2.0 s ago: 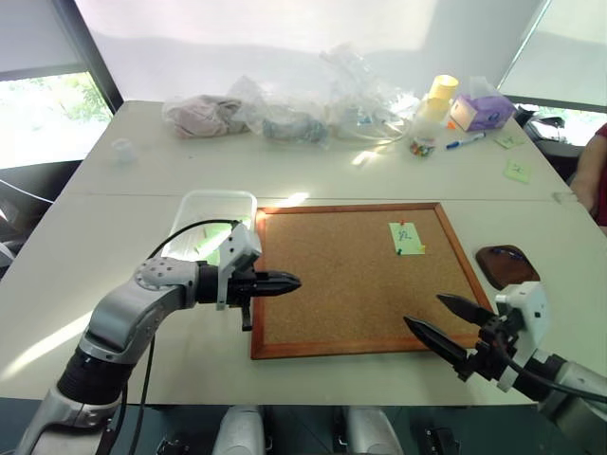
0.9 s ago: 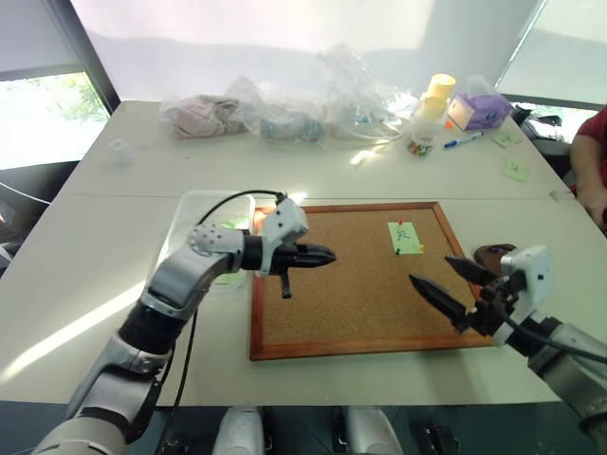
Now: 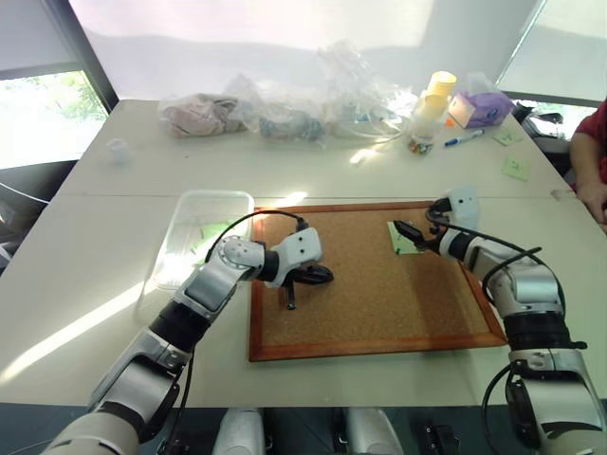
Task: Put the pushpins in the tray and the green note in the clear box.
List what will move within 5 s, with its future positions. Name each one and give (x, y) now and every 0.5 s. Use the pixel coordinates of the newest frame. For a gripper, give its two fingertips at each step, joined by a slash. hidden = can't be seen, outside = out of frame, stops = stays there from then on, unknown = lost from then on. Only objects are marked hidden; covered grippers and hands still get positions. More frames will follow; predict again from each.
red pushpin: (400, 222) hidden hidden hidden hidden hidden hidden hidden hidden (506, 268) (506, 268)
right gripper: (394, 221)/(430, 210) (397, 218)/(405, 217) (400, 214)/(405, 213) (467, 236)/(471, 234) (520, 253)/(524, 251) (508, 255)/(530, 254) (496, 256)/(536, 257) (471, 249)/(509, 248) (436, 246)/(464, 245) (417, 243)/(423, 242) (422, 244)/(427, 243)

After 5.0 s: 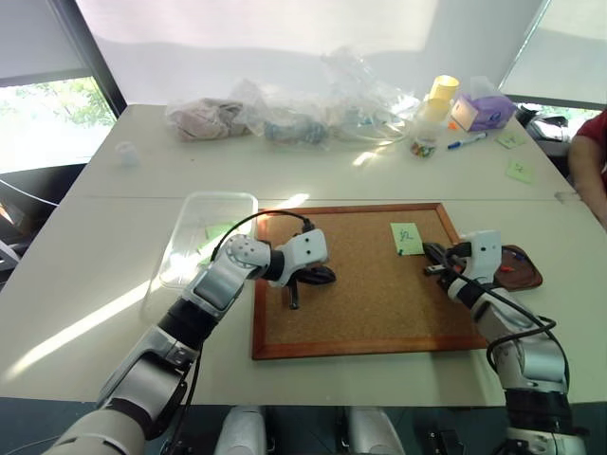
red pushpin: (506, 268) hidden (505, 268) hidden (493, 265) hidden (494, 266) (494, 266) (494, 266) (496, 266) hidden
green note: (408, 239) (405, 238) (405, 238) (405, 238) (404, 238) (405, 238) (405, 238) (406, 238) (405, 238) (407, 238) (425, 214)
right gripper: (422, 244)/(427, 243) (475, 225)/(480, 224) (519, 259)/(524, 257) (496, 256)/(539, 257) (503, 233)/(548, 239) (411, 243)/(450, 236) (385, 250)/(420, 245) (394, 248)/(401, 246) (396, 249)/(401, 248) (397, 248)/(403, 248) (418, 226)/(423, 224)

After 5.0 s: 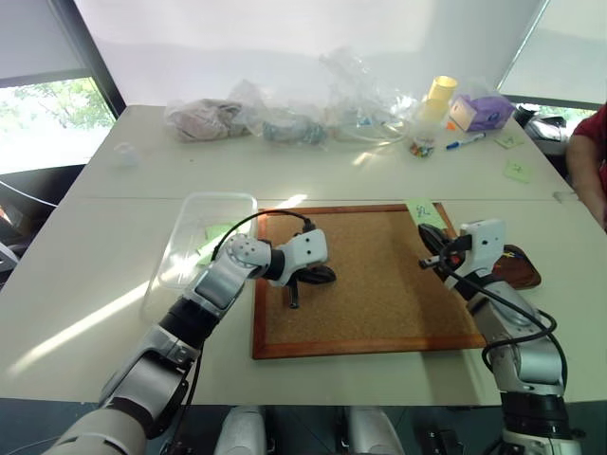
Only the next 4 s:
green note: (425, 214) (432, 208) (436, 192) (430, 192) (417, 201) (405, 216) (398, 234) (398, 234) (370, 185)
left gripper: (336, 275)/(336, 279) (363, 209)/(378, 233) (415, 176)/(401, 195) (426, 178)/(413, 188) (417, 191)/(413, 196) (407, 207)/(403, 210) (401, 225)/(397, 227) (401, 225)/(397, 227) (372, 177)/(369, 180)
right gripper: (418, 226)/(423, 224) (423, 219)/(428, 217) (426, 207)/(431, 205) (429, 203)/(433, 200) (432, 200)/(437, 198) (476, 216)/(481, 214) (519, 258)/(524, 256) (500, 256)/(536, 258) (480, 228)/(528, 221)

